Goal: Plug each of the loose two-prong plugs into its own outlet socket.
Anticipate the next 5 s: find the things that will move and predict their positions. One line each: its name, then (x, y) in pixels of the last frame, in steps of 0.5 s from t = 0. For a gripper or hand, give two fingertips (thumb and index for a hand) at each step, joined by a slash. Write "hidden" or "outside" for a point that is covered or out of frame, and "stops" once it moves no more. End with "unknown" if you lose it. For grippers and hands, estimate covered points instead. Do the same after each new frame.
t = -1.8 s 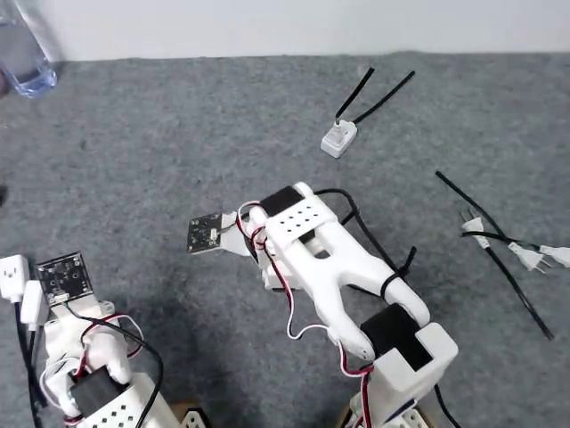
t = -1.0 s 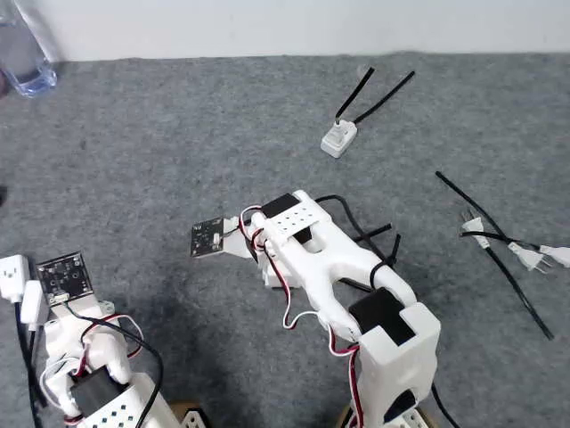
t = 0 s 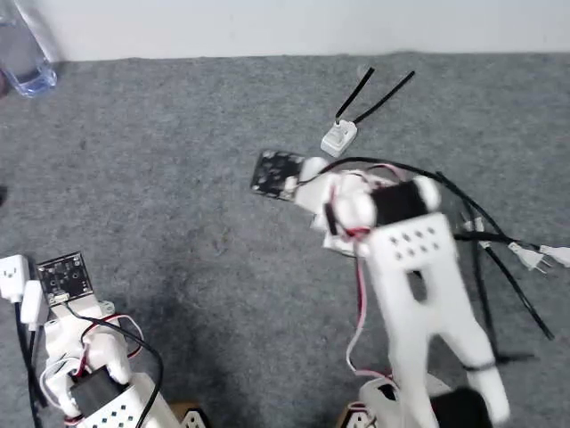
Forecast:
right gripper: (349, 241)/(358, 220) (353, 206)/(364, 187) (357, 171)/(371, 154) (355, 143)/(371, 128) (330, 145)/(344, 129) (322, 142)/(338, 125) (355, 149)/(377, 131) (409, 163)/(439, 145) (464, 177)/(501, 159) (452, 223)/(489, 205) (404, 258)/(441, 240)
human hand: outside outside outside outside (374, 426)/(300, 417) (362, 426)/(307, 415) outside outside outside outside outside

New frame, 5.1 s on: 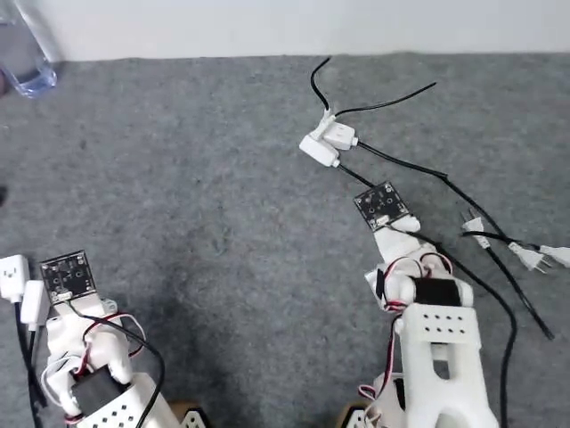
left gripper: (77, 276)/(87, 273) (76, 274)/(87, 270) (44, 272)/(56, 261) (0, 276)/(12, 252) outside outside outside (16, 308)/(52, 308) (14, 306)/(50, 304) (15, 307)/(49, 304) (20, 310)/(53, 307)
right gripper: (395, 263)/(432, 245) (389, 276)/(429, 259) (388, 276)/(429, 259) (388, 276)/(429, 259) (388, 276)/(429, 259) (388, 276)/(429, 259) (387, 277)/(428, 259) stops

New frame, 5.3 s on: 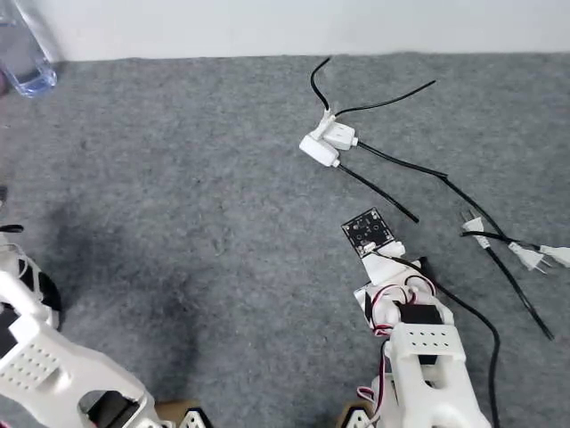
left gripper: (25, 312)/(57, 309) (43, 290)/(73, 287) (112, 215)/(131, 227) (187, 180)/(200, 203) (245, 211)/(257, 236) (255, 248)/(264, 275) (252, 266)/(258, 295) (249, 268)/(256, 297) (249, 265)/(257, 294) (249, 260)/(259, 289) (249, 255)/(261, 284)
right gripper: (384, 277)/(424, 259) (384, 277)/(424, 259) (384, 276)/(424, 256) (388, 272)/(429, 253) (395, 267)/(437, 249) stops

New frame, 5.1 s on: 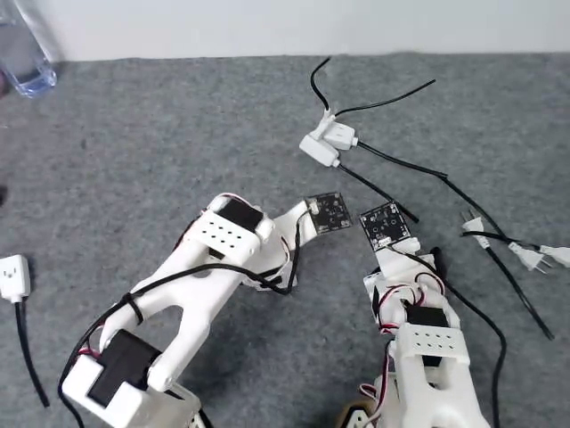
white outlet socket with black cord: hidden hidden hidden hidden hidden hidden hidden hidden (245, 251) hidden (269, 310)
left gripper: (248, 254)/(261, 283) (240, 251)/(255, 278) (240, 251)/(255, 277) (238, 252)/(252, 279) (235, 254)/(250, 280) (233, 258)/(248, 284) (235, 253)/(250, 279) (239, 247)/(255, 273) (240, 239)/(254, 266) (244, 244)/(253, 272) (254, 280)/(253, 309)

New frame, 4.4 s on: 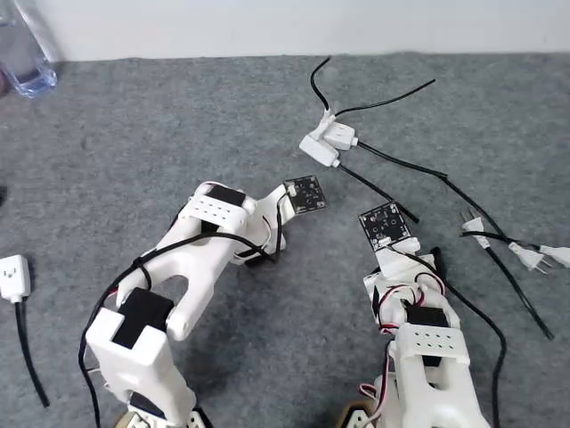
white outlet socket with black cord: hidden hidden (268, 307) (267, 299) (265, 292) (263, 292) (261, 291) (261, 296) (264, 293) (266, 288) (267, 284)
left gripper: (242, 236)/(253, 264) (252, 273)/(253, 302) (259, 292)/(256, 323) (260, 286)/(264, 320) (262, 281)/(272, 317) (260, 280)/(269, 314) (258, 279)/(266, 315) (259, 284)/(265, 321) (257, 280)/(264, 315) (255, 272)/(262, 306) (252, 265)/(261, 297)

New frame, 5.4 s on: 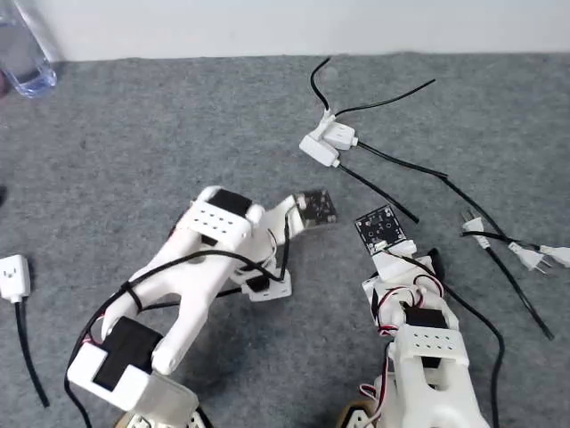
left gripper: (250, 259)/(259, 288) (247, 236)/(259, 266) (188, 189)/(216, 211) (92, 179)/(139, 184) (83, 243)/(125, 239) (99, 243)/(135, 239) (105, 256)/(136, 247) (122, 256)/(155, 250) (126, 255)/(160, 250) stops
right gripper: (393, 268)/(435, 250) (387, 271)/(428, 250) (386, 271)/(428, 252) (401, 256)/(445, 242) (423, 236)/(474, 227) (435, 247)/(492, 242) (442, 245)/(521, 246) (483, 221)/(561, 249) (523, 197)/(568, 224) (545, 183)/(568, 205) outside

